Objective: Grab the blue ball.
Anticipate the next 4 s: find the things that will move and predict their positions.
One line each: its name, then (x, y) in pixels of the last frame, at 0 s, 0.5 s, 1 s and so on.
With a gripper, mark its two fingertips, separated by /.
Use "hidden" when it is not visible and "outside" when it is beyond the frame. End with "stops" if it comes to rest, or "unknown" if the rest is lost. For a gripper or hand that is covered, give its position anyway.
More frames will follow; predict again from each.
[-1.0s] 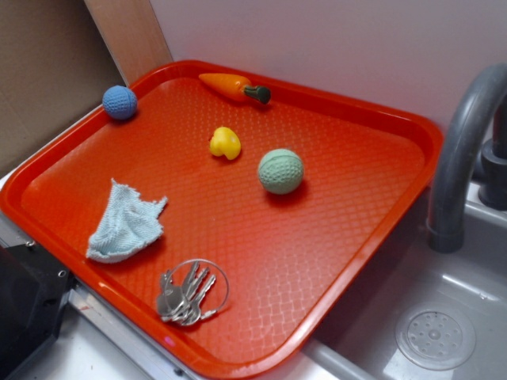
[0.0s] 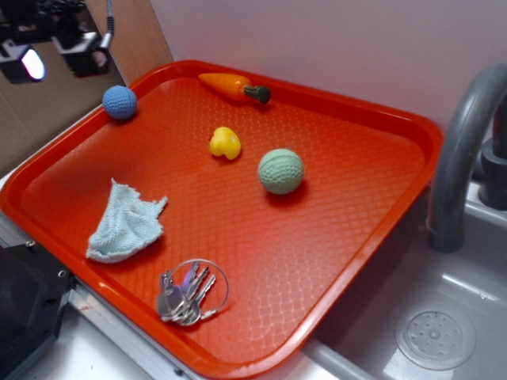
blue dimpled ball: (120, 103) (120, 103) (120, 103) (114, 100) (104, 94) (94, 91) (75, 75) (69, 47) (118, 61)
black robot gripper: (30, 76)/(85, 70) (55, 88)/(107, 82) (79, 99)/(130, 93) (86, 103)/(133, 97) (82, 101)/(123, 95) (76, 100)/(112, 94) (57, 85)/(95, 81) (51, 55)/(91, 54) (97, 63)/(139, 71)

